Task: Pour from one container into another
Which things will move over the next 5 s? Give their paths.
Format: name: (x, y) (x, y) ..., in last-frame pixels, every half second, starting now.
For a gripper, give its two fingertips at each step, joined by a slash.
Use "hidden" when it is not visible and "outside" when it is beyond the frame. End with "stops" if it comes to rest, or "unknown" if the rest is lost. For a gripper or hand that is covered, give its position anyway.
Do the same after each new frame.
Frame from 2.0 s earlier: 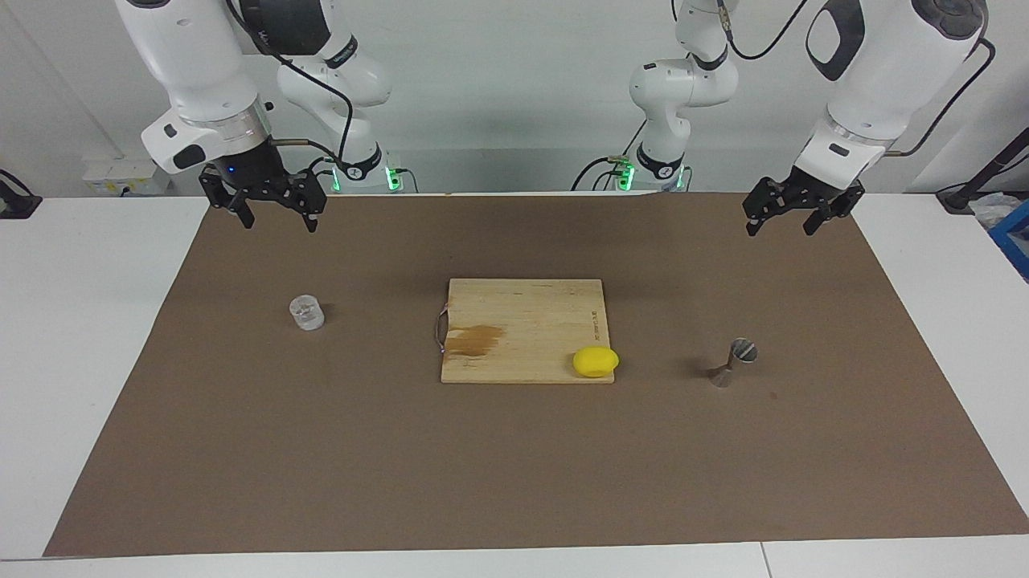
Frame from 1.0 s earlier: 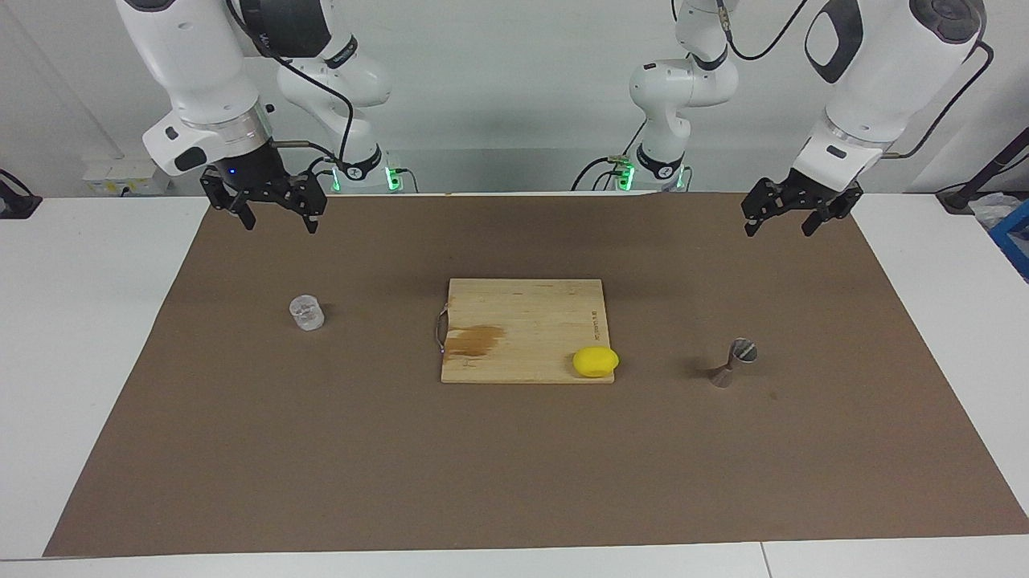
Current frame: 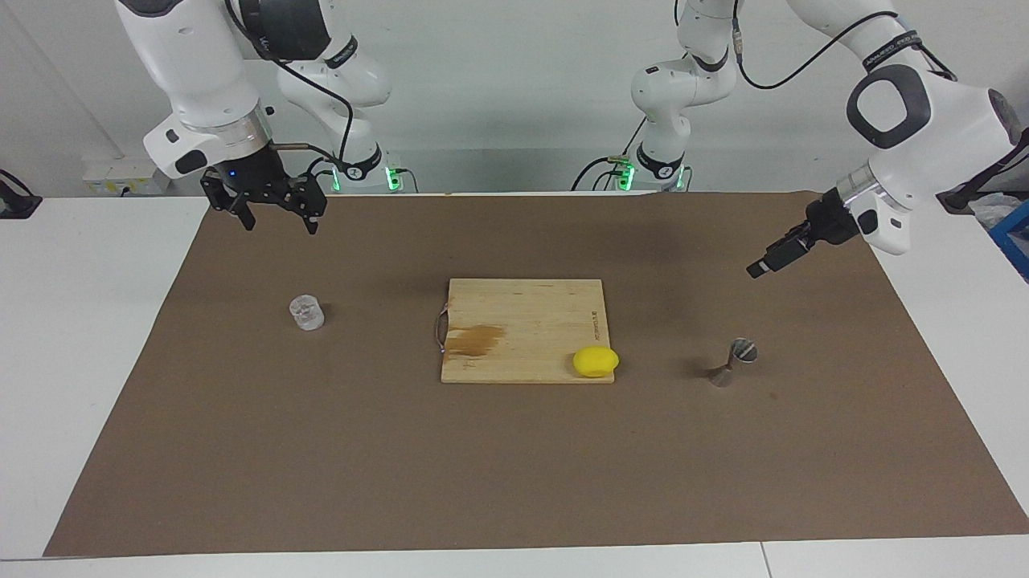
metal jigger: (735, 363) (735, 363) (735, 363) (735, 363) (735, 363) (735, 363) (735, 363) (735, 363) (735, 363) (721, 362) (641, 347)
robot's left gripper: (754, 273)/(770, 254) (775, 316)/(750, 283) (789, 337)/(750, 301) (779, 354)/(741, 318) (763, 361)/(726, 325) (761, 366)/(724, 332) (763, 369)/(726, 337) (763, 370)/(728, 340) (756, 369)/(727, 345) (746, 367)/(725, 348) (662, 353)/(645, 329)
robot's right gripper: (253, 226)/(312, 229) (254, 226)/(312, 230) (255, 226)/(313, 230) (256, 226)/(313, 230) (256, 226)/(313, 229) (256, 226)/(313, 229) (256, 225)/(312, 231) (264, 223)/(312, 239) (265, 226)/(297, 250) (270, 242)/(284, 274) (251, 266)/(252, 304)

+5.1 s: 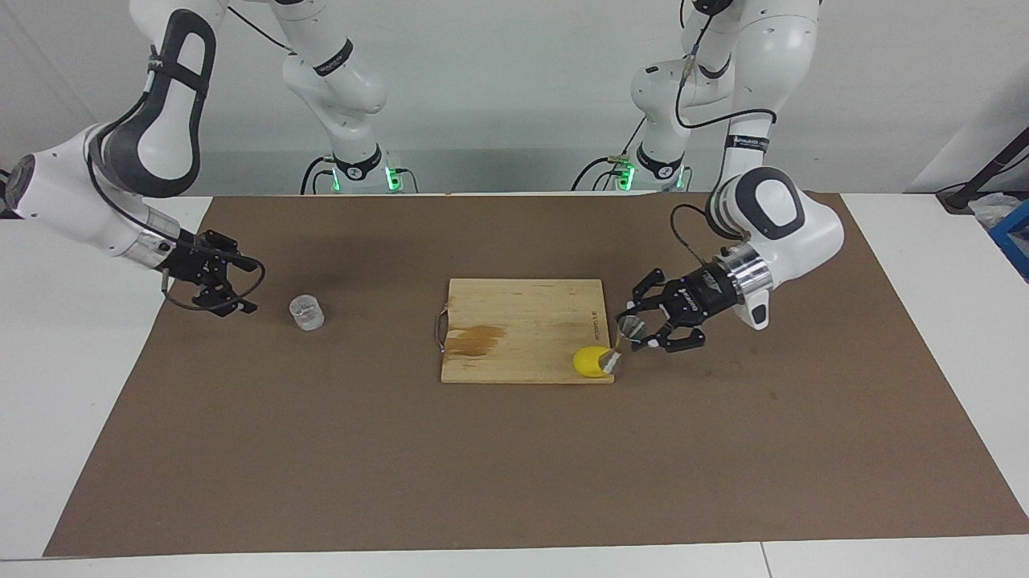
metal jigger: (622, 344) (539, 330) (490, 322) (484, 329) stops
small clear cup: (307, 313) (307, 313) (307, 313) (307, 313) (307, 313) (307, 313) (309, 311) (318, 305) (341, 305) (378, 313) (416, 311)
robot's left gripper: (637, 348)/(622, 324) (523, 327)/(512, 303) (492, 327)/(481, 304) (482, 334)/(472, 312) (484, 339)/(473, 317) (489, 344)/(473, 312) (492, 341)/(471, 300) (534, 333)/(508, 294) (675, 361)/(637, 330) (708, 358)/(698, 329) (695, 334)/(723, 315)
robot's right gripper: (253, 270)/(253, 308) (264, 290)/(260, 328) (277, 304)/(274, 340) (293, 302)/(290, 338) (304, 301)/(301, 336) (312, 300)/(308, 333) (316, 309)/(314, 327) (325, 303)/(324, 321) (346, 303)/(344, 323) (382, 313)/(381, 333) (422, 309)/(422, 331)

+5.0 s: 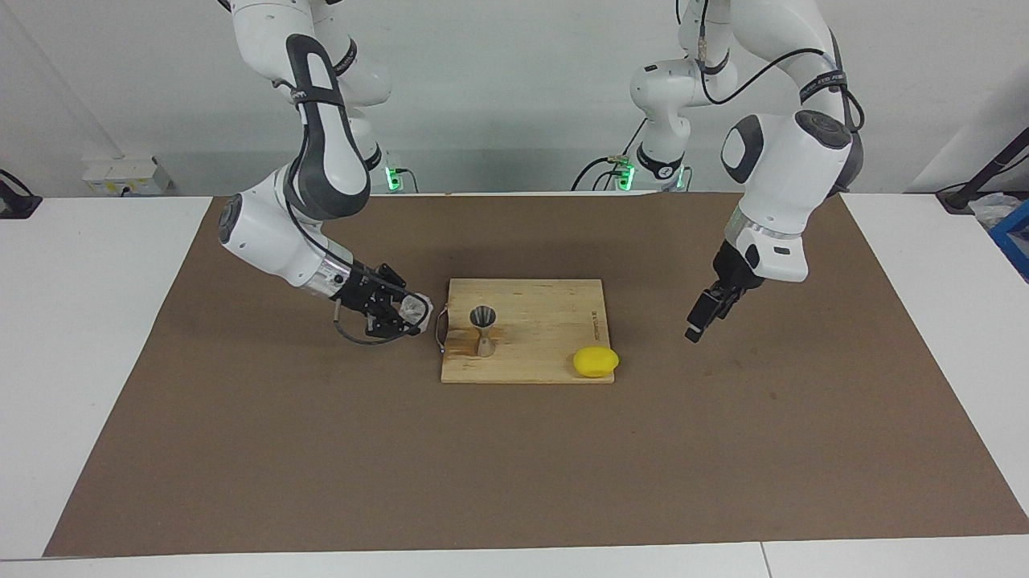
small clear cup: (415, 311) (435, 311) (443, 316) (454, 317) (462, 314) (460, 313) (456, 314) (455, 315) (461, 313) (456, 315) (408, 323)
robot's left gripper: (694, 337)/(720, 316) (734, 301)/(777, 295) (753, 242)/(805, 241) (759, 214)/(814, 217) stops
robot's right gripper: (419, 310)/(418, 331) (437, 310)/(438, 331) (440, 317)/(440, 339) (447, 319)/(447, 341) (455, 315)/(457, 337) (449, 309)/(454, 330) (452, 308)/(459, 329) (450, 309)/(458, 329) (448, 311)/(451, 332) (450, 311)/(452, 334) (411, 321)/(410, 344)

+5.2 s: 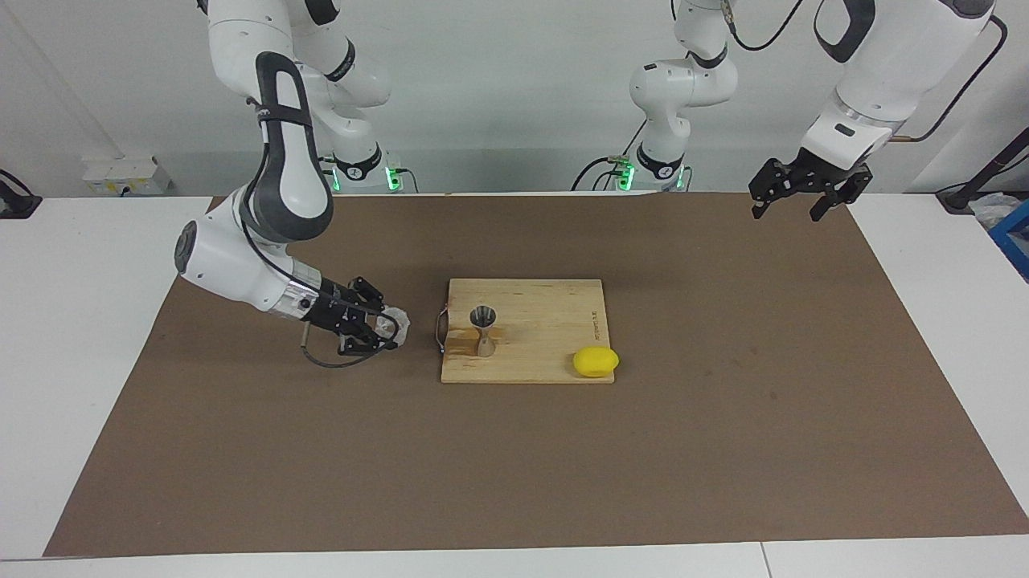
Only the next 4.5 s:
small clear cup: (391, 326) (359, 322) (334, 317) stops
robot's right gripper: (398, 322)/(396, 345) (365, 319)/(363, 340) (341, 313)/(339, 333) (335, 311)/(332, 331) (306, 307)/(295, 341) (273, 290)/(270, 322) (295, 277)/(317, 302) (293, 269)/(337, 279) (280, 240)/(334, 248) (274, 233)/(329, 237)

